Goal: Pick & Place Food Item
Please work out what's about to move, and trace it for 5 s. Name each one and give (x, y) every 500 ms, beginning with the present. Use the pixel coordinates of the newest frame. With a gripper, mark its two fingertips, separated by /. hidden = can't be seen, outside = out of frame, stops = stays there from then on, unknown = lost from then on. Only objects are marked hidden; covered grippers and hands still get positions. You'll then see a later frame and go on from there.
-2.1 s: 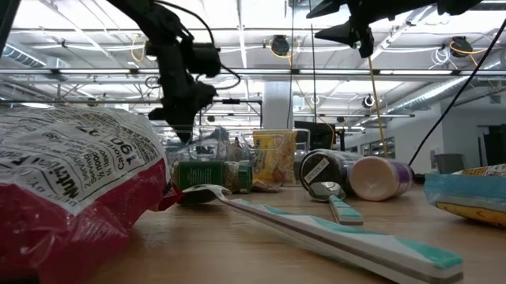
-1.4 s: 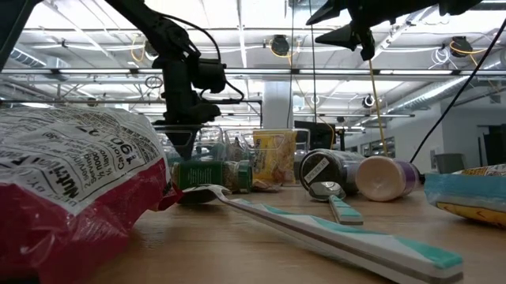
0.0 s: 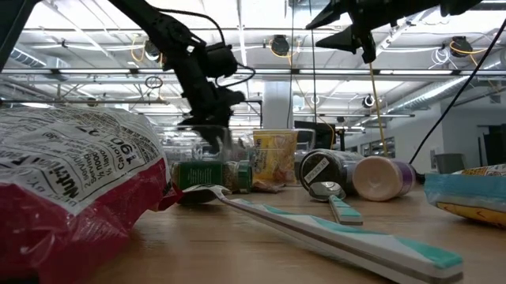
robot's left gripper: (221, 150)/(229, 146) (234, 125)/(241, 117) outside outside outside stops
robot's right gripper: (307, 29)/(316, 44) (307, 29)/(316, 45) (307, 30)/(316, 46) (303, 35)/(312, 51) (301, 38)/(311, 53) (296, 31)/(303, 47) (314, 24)/(312, 41) (386, 41)/(379, 53) (435, 92)/(430, 101) (504, 138)/(495, 144) outside

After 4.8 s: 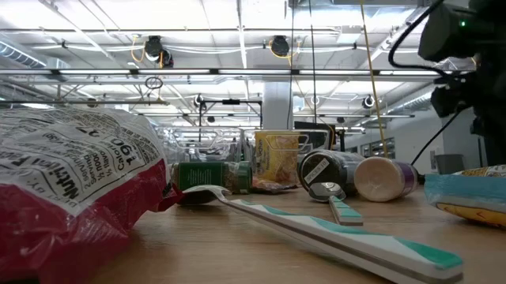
metal spoon: hidden hidden hidden hidden hidden (463, 152) (403, 70) (370, 26) hidden hidden hidden
robot's right gripper: outside outside outside (498, 191)/(498, 191) (464, 179)/(464, 179) (422, 139)/(422, 139) (366, 71)/(366, 71) (333, 28)/(333, 28) (319, 3)/(319, 3) outside outside

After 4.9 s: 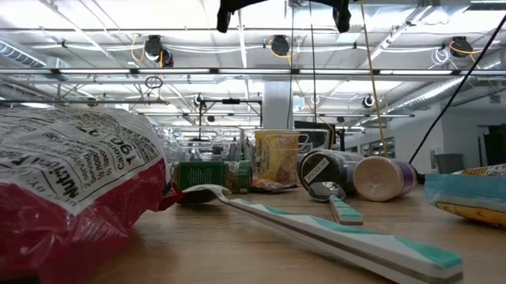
metal spoon: hidden hidden hidden hidden hidden hidden (218, 58) (211, 107) (206, 152) hidden hidden
robot's left gripper: outside outside (286, 5)/outside (292, 5)/(292, 3) (290, 3)/(291, 2) (285, 6)/(285, 6) (205, 71)/(205, 70) (202, 124)/(202, 124) (204, 153)/(204, 153) (208, 153)/(215, 151) (217, 106)/(226, 96)
robot's right gripper: outside outside outside outside outside outside (319, 1)/(322, 17) (312, 18)/(313, 38) (317, 18)/(316, 39) stops

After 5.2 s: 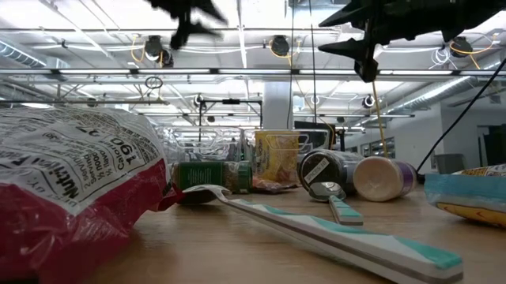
robot's left gripper: (223, 44)/(228, 32) outside outside outside outside outside outside outside outside outside outside
robot's right gripper: (319, 28)/(319, 48) (324, 38)/(323, 59) (329, 29)/(326, 50) (329, 29)/(326, 50) (330, 27)/(327, 49) (330, 27)/(327, 49) (330, 27)/(327, 49) (330, 27)/(327, 49) (330, 27)/(327, 49) (330, 27)/(327, 49) (332, 23)/(328, 45)

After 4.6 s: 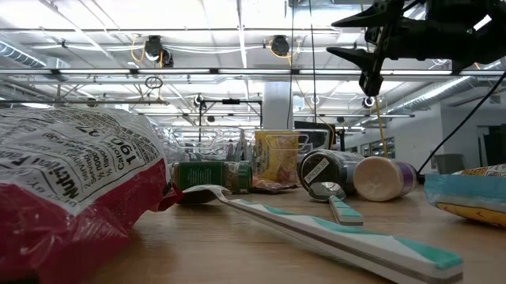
robot's left gripper: outside outside outside (205, 30)/(206, 16) (210, 64)/(213, 50) (217, 74)/(220, 48) (221, 111)/(212, 95) (216, 156)/(205, 151) (216, 164)/(210, 164) (213, 165)/(203, 166) (191, 174)/(179, 178)
robot's right gripper: (331, 26)/(327, 48) (335, 14)/(329, 37) outside outside/(316, 6) (324, 1)/(319, 21) (324, 2)/(319, 21) (326, 7)/(321, 26) (326, 8)/(321, 27) (326, 10)/(321, 28) (332, 36)/(328, 53) (326, 20)/(321, 39)

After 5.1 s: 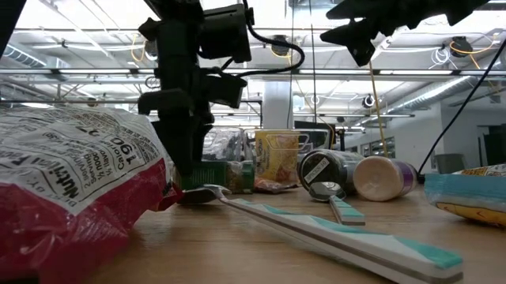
green spice jar: (214, 177) (220, 156) (225, 136) (245, 68) hidden hidden hidden hidden hidden hidden hidden
robot's left gripper: (189, 175)/(178, 177) (181, 174)/(175, 174) (194, 147)/(190, 146) (214, 79)/(214, 73) outside outside outside outside outside outside outside
robot's right gripper: (326, 19)/(321, 38) (325, 17)/(321, 37) (325, 17)/(321, 37) outside/(326, 20) outside outside outside outside outside outside outside

